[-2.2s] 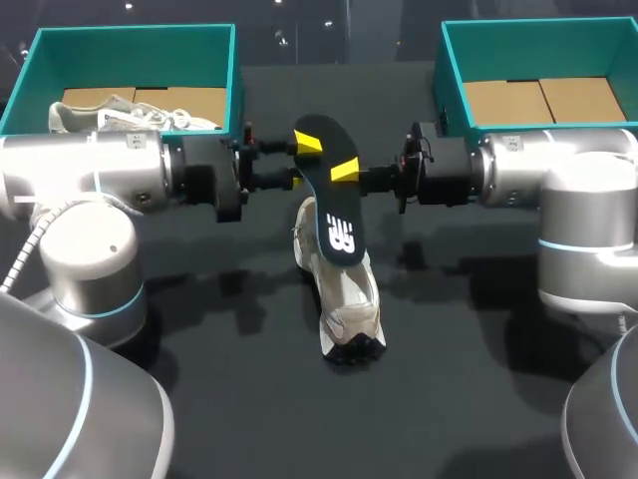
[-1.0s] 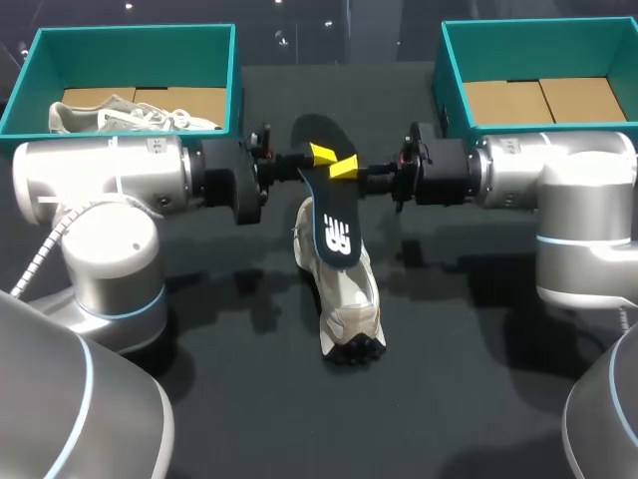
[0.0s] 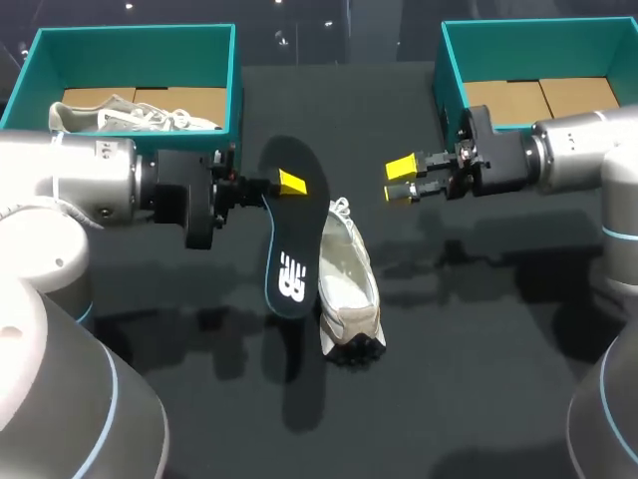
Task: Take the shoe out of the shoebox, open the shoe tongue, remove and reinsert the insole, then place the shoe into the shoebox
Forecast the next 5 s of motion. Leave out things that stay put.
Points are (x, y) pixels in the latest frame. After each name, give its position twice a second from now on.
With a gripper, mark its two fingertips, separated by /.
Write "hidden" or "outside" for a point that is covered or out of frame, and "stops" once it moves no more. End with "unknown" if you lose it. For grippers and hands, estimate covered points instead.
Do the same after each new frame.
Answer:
black and blue insole: (294, 227) (288, 233) (282, 240) (285, 253) (296, 269) (307, 279) (316, 279) (325, 279) (326, 278) (330, 275) (339, 271)
robot's left gripper: (303, 192)/(303, 194) (299, 208)/(299, 212) (307, 226)/(306, 230) (307, 239)/(307, 243) (324, 274)/(324, 279) (333, 285)/(333, 289) (343, 284)/(343, 288) (350, 288)/(350, 292) (348, 288)/(349, 292) (353, 284)/(353, 288) (360, 284)/(361, 288)
robot's right gripper: (386, 175)/(385, 194) (409, 215)/(410, 211) (416, 253)/(415, 234) (417, 275)/(414, 247) (413, 300)/(408, 263) (404, 312)/(394, 268) (397, 321)/(385, 275) (390, 328)/(380, 280) stops

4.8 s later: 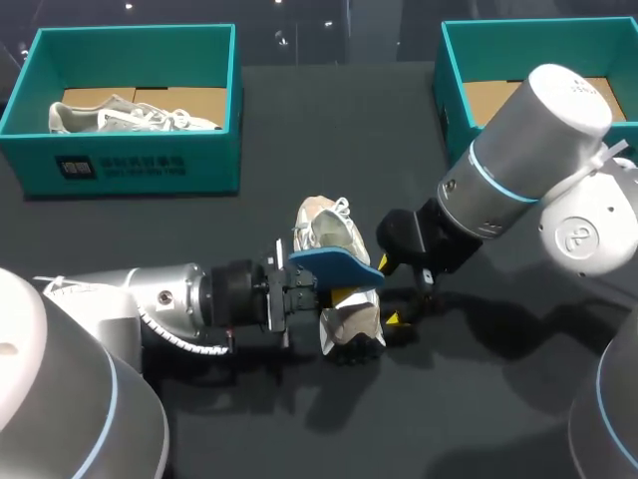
robot's left gripper: (359, 284)/(359, 288) (362, 284)/(363, 288) (358, 281)/(359, 284) (356, 280)/(357, 283) (352, 281)/(353, 284) (351, 271)/(355, 289) (355, 268)/(359, 290) (359, 275)/(360, 279) (352, 275)/(352, 278) (356, 262)/(360, 286) (358, 279)/(359, 282)

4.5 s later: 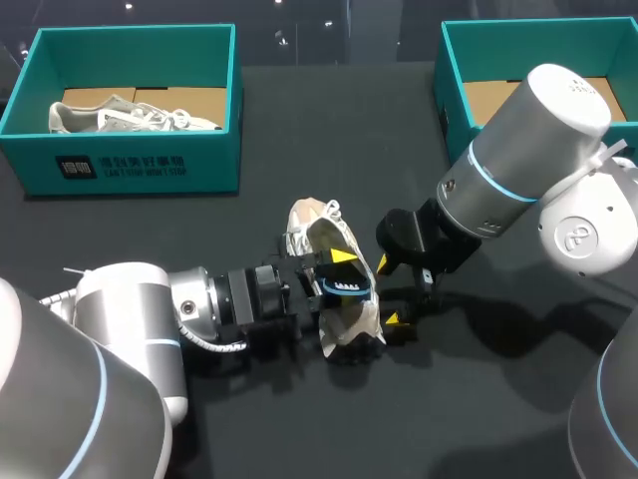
robot's left gripper: (356, 262)/(360, 286) (358, 279)/(359, 282) (354, 277)/(355, 280) (357, 263)/(360, 278) (354, 282)/(354, 285) (351, 275)/(352, 278) (352, 270)/(354, 286) (344, 286)/(345, 289) (358, 279)/(358, 295) (340, 285)/(338, 303) (315, 281)/(310, 299)
robot's right gripper: (391, 326)/(382, 280) (391, 326)/(382, 280) (391, 326)/(382, 280) (391, 326)/(382, 280) (391, 326)/(382, 280) (391, 326)/(382, 280) (391, 326)/(382, 280) (391, 326)/(382, 280) (391, 326)/(382, 280) (394, 325)/(386, 279) (451, 316)/(442, 271)

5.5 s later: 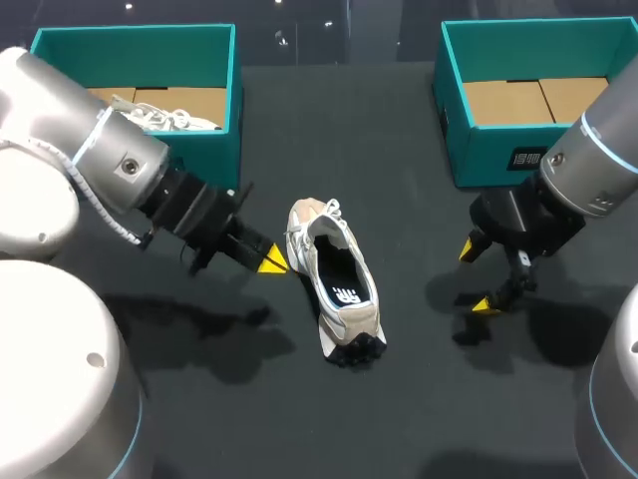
robot's left gripper: (283, 272)/(283, 272) (281, 266)/(281, 266) (309, 258)/(309, 258) (336, 263)/(336, 263) (347, 288)/(347, 288) (353, 308)/(353, 308) (362, 307)/(362, 307) (350, 322)/(350, 322) (357, 311)/(357, 311) (344, 288)/(344, 288) (351, 276)/(337, 281)
robot's right gripper: (477, 313)/(465, 267) (489, 314)/(479, 269) (520, 314)/(510, 268) stops

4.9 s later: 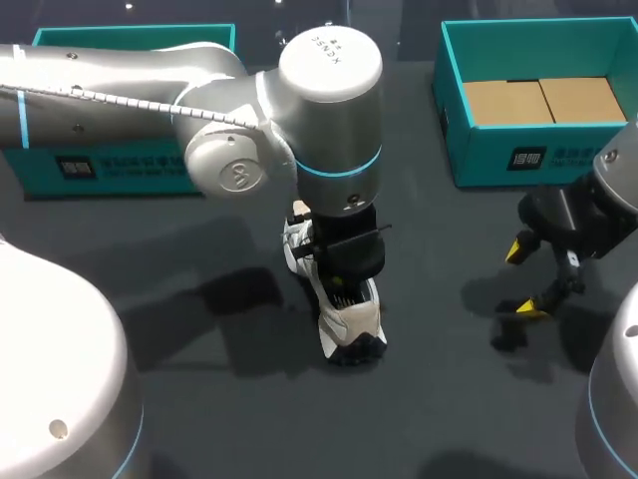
robot's left gripper: (347, 277)/(341, 280) (356, 273)/(325, 284) (360, 262)/(313, 278) (357, 247)/(311, 263) (343, 221)/(304, 235) (328, 195)/(308, 204) (339, 239)/(322, 245) (349, 270)/(332, 277) (352, 283)/(335, 290) (364, 264)/(331, 287) (356, 248)/(314, 291)

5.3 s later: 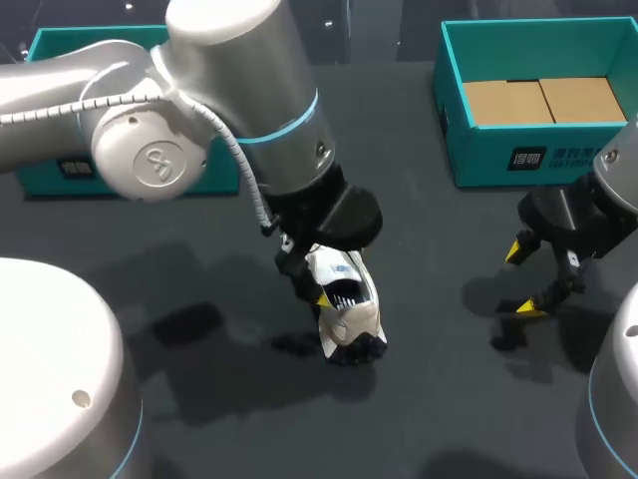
white sneaker: (336, 281) (336, 281) (336, 281) (336, 281) (336, 281) (336, 281) (337, 278) (336, 264) (321, 215) (297, 164) (266, 111)
robot's left gripper: (354, 254)/(324, 303) (335, 254)/(333, 304) (342, 277)/(349, 326) (349, 300)/(361, 348) (356, 321)/(365, 359) (355, 332)/(363, 360) (357, 337)/(364, 357) (358, 339)/(361, 348) (340, 292)/(341, 301) (301, 218)/(301, 227) (242, 142)/(240, 149)

